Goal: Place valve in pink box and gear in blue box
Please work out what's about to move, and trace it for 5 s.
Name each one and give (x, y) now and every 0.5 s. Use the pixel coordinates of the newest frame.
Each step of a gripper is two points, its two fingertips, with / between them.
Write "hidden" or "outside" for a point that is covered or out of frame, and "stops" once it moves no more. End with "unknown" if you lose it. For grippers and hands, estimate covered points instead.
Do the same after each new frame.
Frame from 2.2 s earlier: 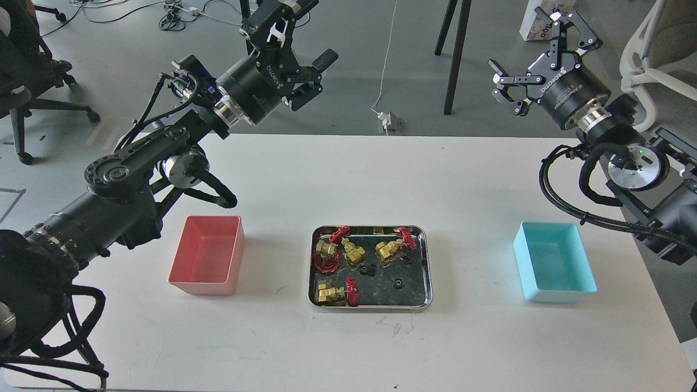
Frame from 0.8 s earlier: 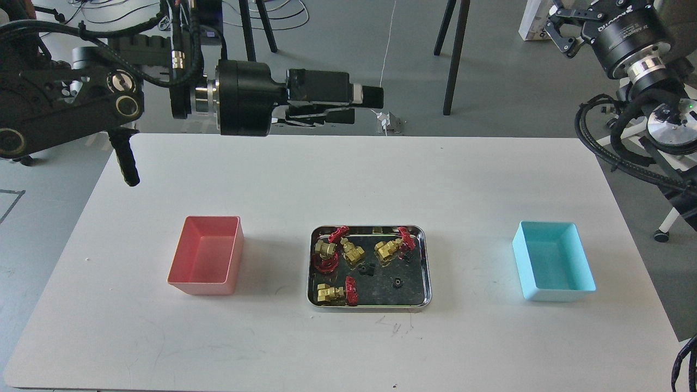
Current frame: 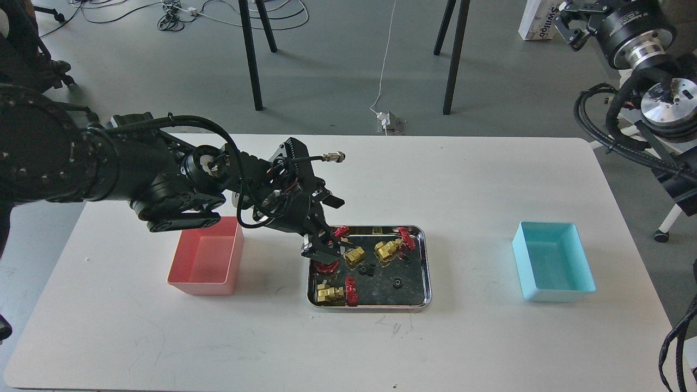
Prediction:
brass valve with red handwheel: (326, 256) (326, 256) (326, 256) (326, 255) (327, 252) (331, 244) (311, 225) (254, 212) (199, 238) (205, 245) (214, 250)
robot's left gripper: (343, 248)/(332, 209) (328, 260)/(318, 229) (318, 266)/(310, 239) (316, 260)/(311, 244) (316, 257)/(313, 247) (324, 254)/(321, 247) (311, 229)/(308, 222) (215, 205)/(211, 197) (189, 246)/(185, 239) (198, 254)/(195, 247) (204, 260)/(197, 247)
robot's right gripper: outside outside outside/(554, 5) outside/(553, 18) outside/(552, 28) outside/(552, 33) outside/(553, 6) outside outside outside outside

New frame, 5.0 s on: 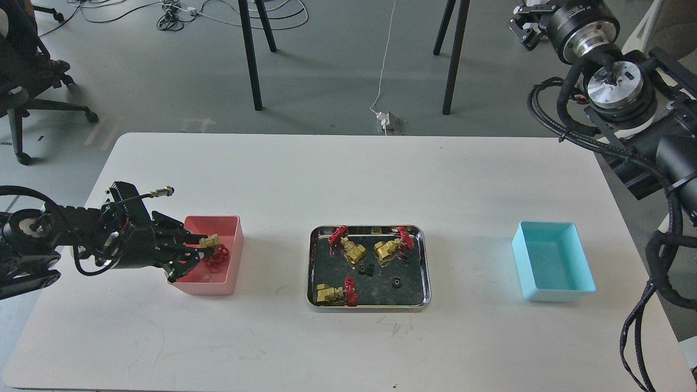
robot's left gripper: (205, 260)/(198, 246) (225, 216)/(204, 191) outside/(277, 32) outside/(258, 29) outside/(261, 40) (221, 9)/(268, 55) (222, 17)/(268, 63) (222, 19)/(268, 65) (222, 23)/(268, 68) (236, 30)/(279, 75) (253, 34)/(296, 78)
robot's right gripper: outside outside (399, 132)/(434, 133) (400, 264)/(416, 243) (397, 289)/(411, 266) (395, 296)/(408, 276) (390, 294)/(403, 275) (391, 289)/(396, 281) (385, 278)/(387, 276) (529, 166)/(532, 166) (565, 235)/(571, 235)

